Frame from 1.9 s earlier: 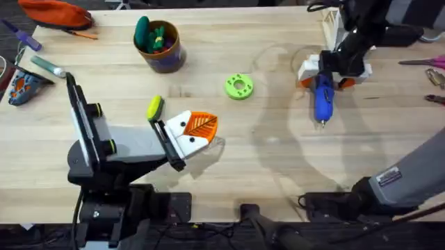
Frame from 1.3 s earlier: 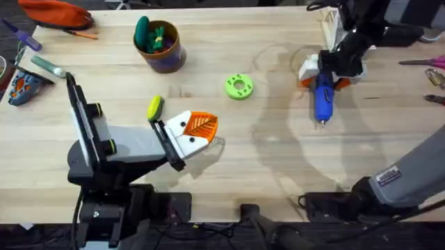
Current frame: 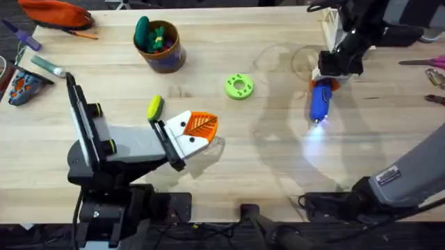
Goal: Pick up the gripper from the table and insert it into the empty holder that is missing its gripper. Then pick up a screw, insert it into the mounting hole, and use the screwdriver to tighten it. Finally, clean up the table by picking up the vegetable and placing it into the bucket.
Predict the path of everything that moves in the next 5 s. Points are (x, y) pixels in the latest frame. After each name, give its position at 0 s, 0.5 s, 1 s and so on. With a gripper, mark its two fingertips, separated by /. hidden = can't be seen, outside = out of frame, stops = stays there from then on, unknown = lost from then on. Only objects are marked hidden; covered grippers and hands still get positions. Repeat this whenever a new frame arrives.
blue electric screwdriver: (322, 94) (335, 70) (326, 44) (312, 18) (299, 5) (266, 14) (241, 32) (215, 39) (189, 44) (182, 49) (172, 50)
right gripper: (314, 87)/(332, 89) (327, 60)/(348, 63) outside outside outside (256, 0)/(259, 3) (230, 4)/(233, 23) (203, 9)/(203, 33) (179, 12)/(172, 37) (169, 21)/(167, 52) (162, 29)/(160, 63)

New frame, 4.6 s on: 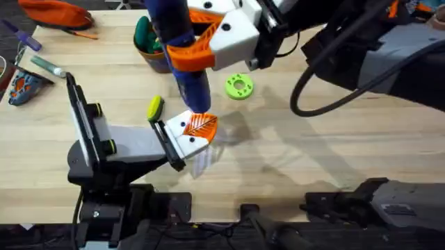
blue electric screwdriver: (181, 50) (170, 50) (164, 52) (159, 54) (155, 56) (154, 58) (153, 61) (152, 62) (150, 63) (151, 63) (152, 60)
right gripper: (168, 24)/(168, 56) (160, 31)/(159, 65) (155, 34)/(153, 67) (151, 37)/(148, 69) (147, 39)/(143, 70) (146, 41)/(142, 72) (145, 43)/(141, 73) (143, 44)/(140, 75) (142, 46)/(139, 76) (142, 46)/(139, 76) (142, 41)/(139, 71)

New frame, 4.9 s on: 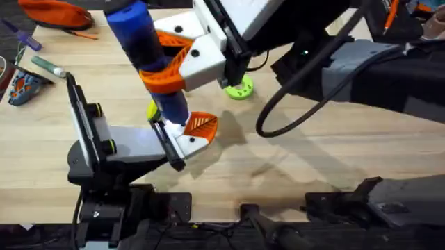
blue electric screwdriver: (151, 63) (155, 46) (159, 29) (189, 19) (241, 12) (293, 22) (320, 41) (317, 58) (307, 76) (305, 83) (303, 84)
right gripper: (143, 46)/(140, 76) (141, 23)/(137, 49) (139, 0)/(135, 22) (174, 0)/(171, 3) outside outside (313, 27)/(303, 43) (302, 47)/(301, 66) (293, 67)/(296, 86) (288, 71)/(297, 97) (284, 70)/(299, 103)

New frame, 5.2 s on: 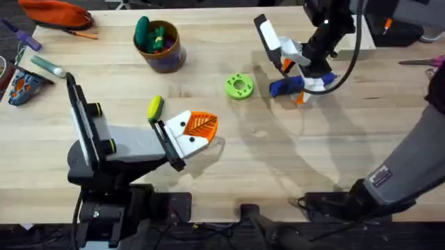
left gripper: (216, 117)/(218, 119) (216, 117)/(218, 119) (216, 117)/(218, 119) (216, 117)/(218, 119) (216, 117)/(218, 119) (216, 117)/(218, 119) (210, 107)/(225, 129) (197, 99)/(224, 128) (147, 92)/(190, 109) (102, 88)/(157, 95) (115, 90)/(158, 94)
right gripper: (283, 69)/(299, 105) (296, 14)/(296, 60) outside outside outside (300, 60)/(300, 67) (297, 61)/(297, 68) stops

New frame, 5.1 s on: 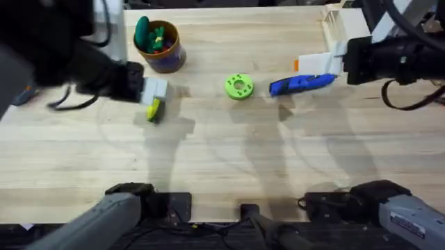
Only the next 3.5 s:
yellow and green toy corn: (155, 108) (155, 108) (153, 102) (146, 70) (139, 38) (137, 15) (157, 31) (169, 40)
left gripper: (120, 90)/(160, 94) (132, 105)/(164, 109) (139, 102)/(165, 108) (134, 69)/(157, 74) (130, 36)/(148, 40) (128, 13)/(146, 15) (138, 27)/(168, 29) (143, 36)/(181, 37)

